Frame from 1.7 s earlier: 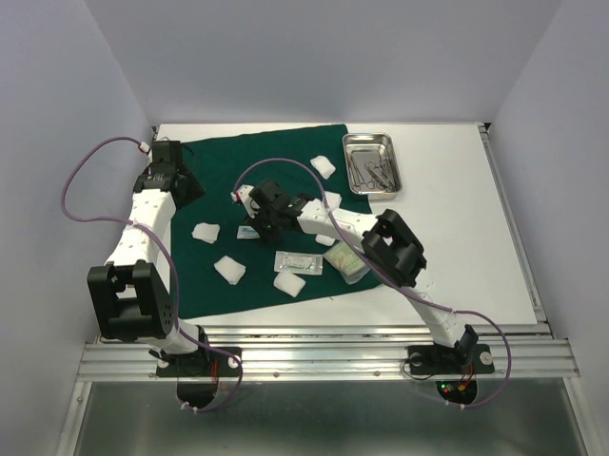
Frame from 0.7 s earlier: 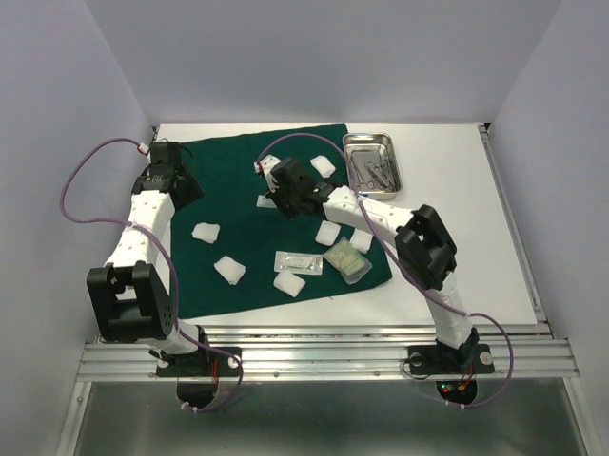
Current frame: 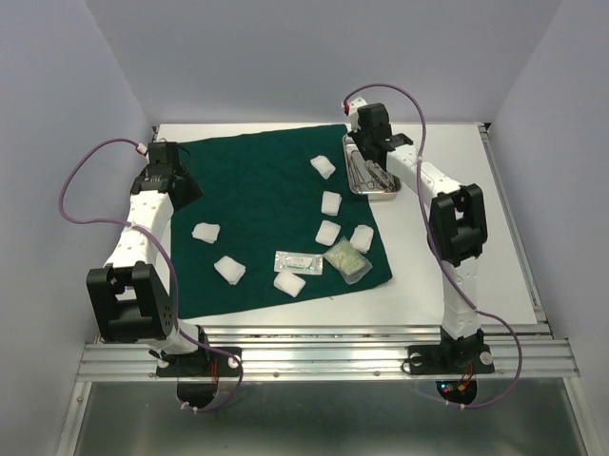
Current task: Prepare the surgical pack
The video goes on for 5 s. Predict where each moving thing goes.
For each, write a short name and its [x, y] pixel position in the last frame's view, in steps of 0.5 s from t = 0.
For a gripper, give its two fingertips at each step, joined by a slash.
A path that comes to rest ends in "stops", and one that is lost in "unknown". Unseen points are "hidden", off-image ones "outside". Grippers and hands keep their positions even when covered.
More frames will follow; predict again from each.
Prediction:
right gripper: [364, 153]/[367, 155] [363, 154]/[369, 157] [350, 160]/[358, 167] [317, 173]/[328, 189] [301, 219]/[315, 235] [298, 250]/[310, 261] [308, 249]/[314, 253] [297, 232]/[309, 243] [292, 243]/[307, 258] [300, 254]/[310, 263] [310, 255]/[314, 258]

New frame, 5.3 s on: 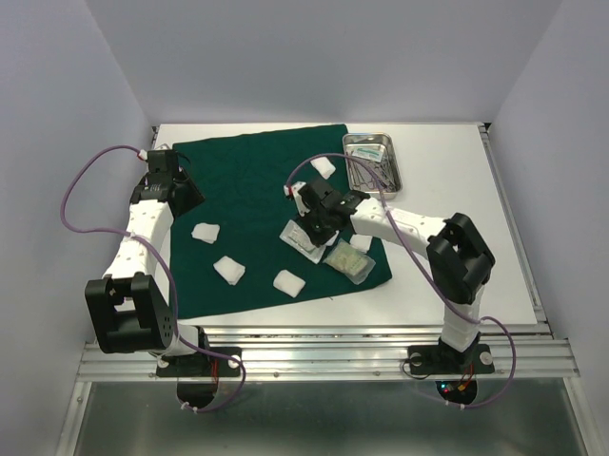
long clear sealed pouch: [303, 241] [336, 189] [376, 155] [371, 150] stops
clear bag of pale green gloves: [349, 261] [349, 261] [349, 261] [349, 261] [349, 261] [349, 261] [349, 261] [349, 261] [348, 260] [357, 216] [372, 163]
right gripper: [314, 241]/[318, 244] [341, 195]/[345, 198] [376, 162]/[379, 167] [371, 157]/[373, 163] [364, 148]/[371, 165] [358, 148]/[370, 169] [347, 184]/[363, 194] [340, 234]/[353, 238] [345, 257]/[350, 259] [354, 216]/[359, 218] [367, 163]/[370, 166]

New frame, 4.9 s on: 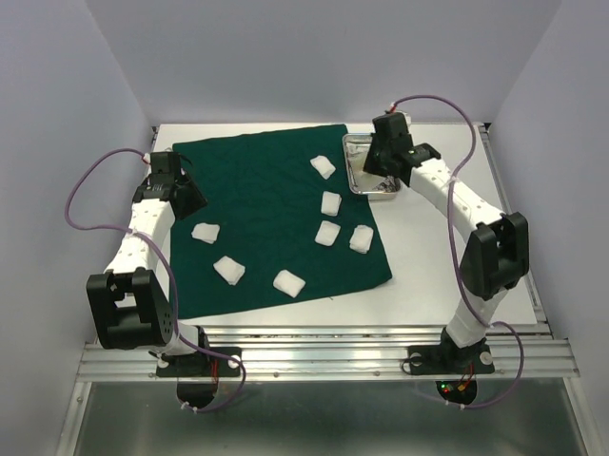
clear bag of pale green gloves: [370, 166] [374, 155] [366, 155] [367, 155] [367, 153] [366, 150] stops
right gripper: [366, 169]/[370, 172] [368, 147]/[370, 151] [364, 144]/[367, 148] [365, 151]/[368, 155] [372, 155]/[375, 158] [361, 153]/[365, 158] [361, 150]/[364, 155] [364, 147]/[368, 152] [367, 141]/[371, 146] [373, 147]/[378, 152] [361, 193]/[372, 200]

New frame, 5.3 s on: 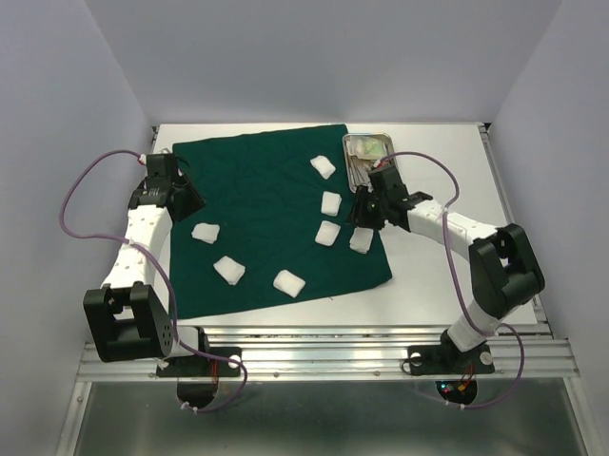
white gauze pad: [327, 233] [327, 233] [326, 233] [325, 233] [325, 223] [324, 202] [328, 199] stops
right gripper: [349, 220]/[365, 227] [334, 227]/[352, 235] [324, 232]/[341, 240] [327, 234]/[335, 239] [329, 224]/[333, 227] [328, 203]/[332, 206] [331, 199]/[335, 201] [333, 199]/[338, 202] [335, 197]/[343, 201] [319, 202]/[330, 205] [305, 212]/[319, 212]

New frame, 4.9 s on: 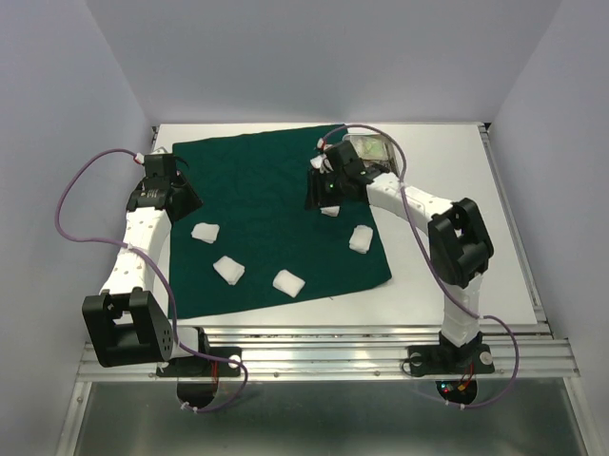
white gauze pad: [289, 283] [289, 283] [288, 284] [289, 277] [300, 242] [324, 201] [328, 196] stops
right gripper: [306, 207]/[321, 207] [301, 233]/[312, 234] [296, 259]/[303, 261] [294, 274]/[298, 276] [304, 240]/[308, 242] [327, 200]/[331, 203] [332, 196]/[336, 199] [335, 195]/[339, 197] [335, 197]/[339, 199] [336, 191]/[341, 195] [337, 185]/[343, 190]

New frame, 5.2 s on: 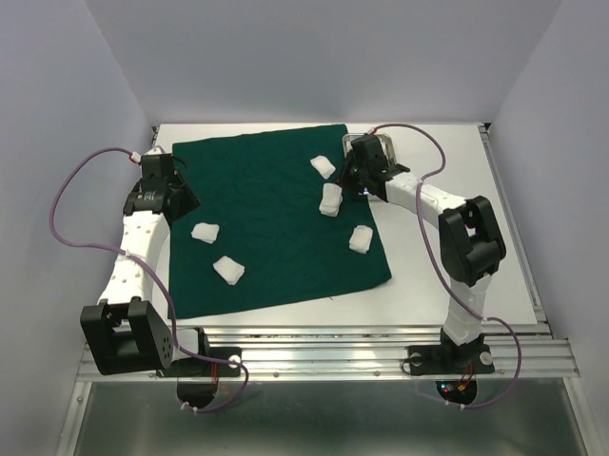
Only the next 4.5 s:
white gauze pad: [330, 200] [330, 200] [330, 200] [330, 200] [330, 200] [330, 200] [336, 187] [342, 174] [348, 161] [350, 169]
white gauze pad: [331, 196] [331, 197] [331, 198] [331, 198] [331, 198] [331, 197] [337, 184] [343, 171] [348, 158] [350, 166]
white gauze pad: [330, 203] [330, 203] [330, 203] [330, 203] [330, 203] [330, 203] [337, 191] [343, 178] [349, 165] [350, 172]
right gripper: [338, 182]/[344, 188] [329, 190]/[336, 194] [326, 190]/[342, 197] [325, 197]/[343, 208] [326, 199]/[341, 212] [328, 202]/[336, 210] [336, 190]/[342, 196] [344, 178]/[349, 183] [351, 165]/[355, 169] [352, 173]/[356, 177]

